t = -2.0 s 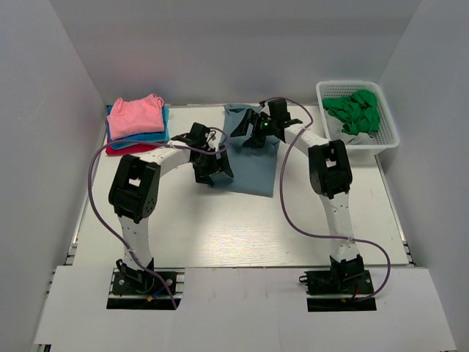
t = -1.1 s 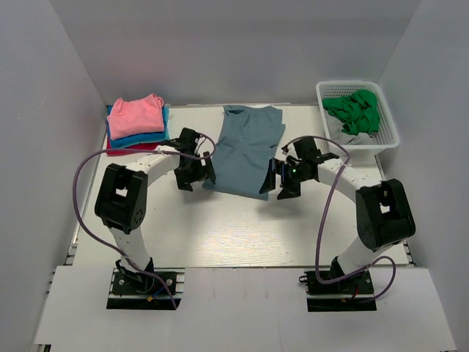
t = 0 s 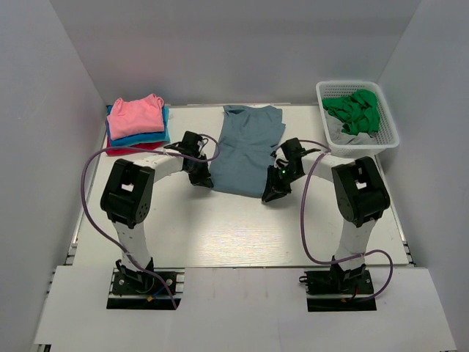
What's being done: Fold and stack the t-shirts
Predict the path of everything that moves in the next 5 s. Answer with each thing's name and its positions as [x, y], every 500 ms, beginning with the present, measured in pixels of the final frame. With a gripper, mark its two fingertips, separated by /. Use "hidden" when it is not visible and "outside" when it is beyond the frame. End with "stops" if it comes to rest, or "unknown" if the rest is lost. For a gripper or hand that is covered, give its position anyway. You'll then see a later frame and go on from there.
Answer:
blue-gray t-shirt: [245, 152] [246, 162] [247, 172] [248, 176] [246, 174] [247, 170] [252, 162] [261, 158] [265, 158] [264, 158] [256, 172]
robot's left gripper: [212, 186]/[212, 186] [213, 186]/[213, 186] [212, 204]/[212, 204] [210, 185]/[210, 185] [214, 155]/[214, 155] [219, 141]/[219, 141] [236, 125]/[236, 125] [251, 125]/[252, 124] [246, 117]/[261, 111] [241, 154]/[258, 149] [230, 184]/[248, 180]
robot's right gripper: [262, 200]/[265, 200] [264, 196]/[264, 196] [269, 217]/[269, 217] [267, 205]/[267, 205] [272, 185]/[272, 185] [275, 171]/[275, 171] [284, 155]/[284, 155] [294, 153]/[294, 153] [291, 140]/[307, 151] [271, 147]/[287, 155] [256, 176]/[272, 178]

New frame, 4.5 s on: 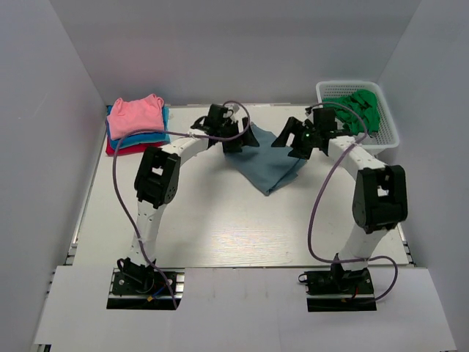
blue-gray t-shirt: [265, 158] [257, 172] [249, 186] [247, 189] [247, 189] [247, 186] [248, 181] [250, 178] stops
robot's left gripper: [242, 150]/[258, 145] [232, 180]/[250, 176] [206, 180]/[228, 176] [207, 173]/[219, 170] [219, 168]/[219, 168] [221, 162]/[221, 162] [225, 151]/[225, 151] [233, 148]/[233, 148] [222, 143]/[241, 141] [222, 154]/[241, 152] [231, 179]/[247, 177]
robot's right gripper: [273, 145]/[288, 153] [256, 173]/[273, 176] [259, 179]/[276, 177] [258, 167]/[277, 170] [263, 165]/[274, 168] [269, 161]/[269, 161] [281, 158]/[281, 158] [289, 165]/[289, 165] [283, 155]/[301, 164] [257, 173]/[273, 173] [252, 202]/[265, 200]

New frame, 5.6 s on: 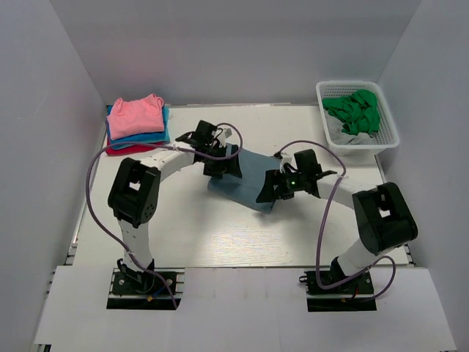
blue-gray t-shirt: [247, 179] [247, 179] [247, 179] [248, 179] [243, 176] [225, 160] [199, 135] [172, 117] [161, 104] [151, 96] [141, 89]
robot's left gripper: [223, 176]/[241, 176] [211, 162]/[232, 163] [212, 169]/[231, 171] [229, 171]/[231, 171] [227, 168]/[228, 168] [207, 145]/[207, 145] [183, 107]/[184, 108] [160, 96]/[161, 96] [148, 72]/[149, 72] [125, 73]/[126, 73] [126, 77]/[128, 77]
robot's right gripper: [257, 200]/[270, 197] [257, 177]/[270, 172] [259, 177]/[273, 174] [261, 176]/[277, 174] [270, 177]/[288, 176] [281, 171]/[301, 171] [291, 165]/[312, 169] [286, 159]/[307, 164] [278, 157]/[298, 161] [273, 148]/[293, 153] [272, 146]/[291, 152]

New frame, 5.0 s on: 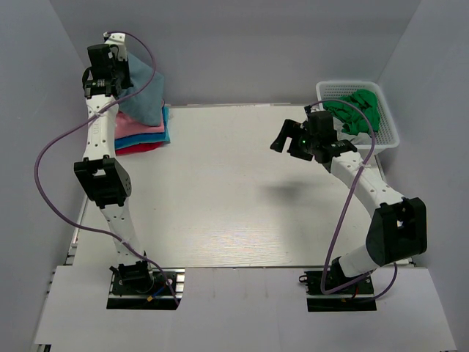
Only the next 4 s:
blue-gray t-shirt: [141, 89] [146, 85] [146, 93] [137, 105] [137, 108] [136, 111] [136, 111] [135, 113] [132, 114]
robot's left gripper: [126, 77]/[128, 77] [135, 73]/[136, 73] [133, 87]/[134, 87] [115, 93]/[116, 93] [103, 105]/[126, 104] [97, 98]/[119, 90] [113, 91]/[133, 82] [126, 120]/[145, 112] [109, 94]/[131, 84]
robot's right gripper: [272, 146]/[291, 152] [272, 147]/[291, 153] [271, 148]/[290, 154] [270, 148]/[290, 153] [269, 147]/[288, 152] [266, 149]/[285, 154] [265, 153]/[284, 159] [268, 159]/[286, 164] [276, 142]/[296, 146]

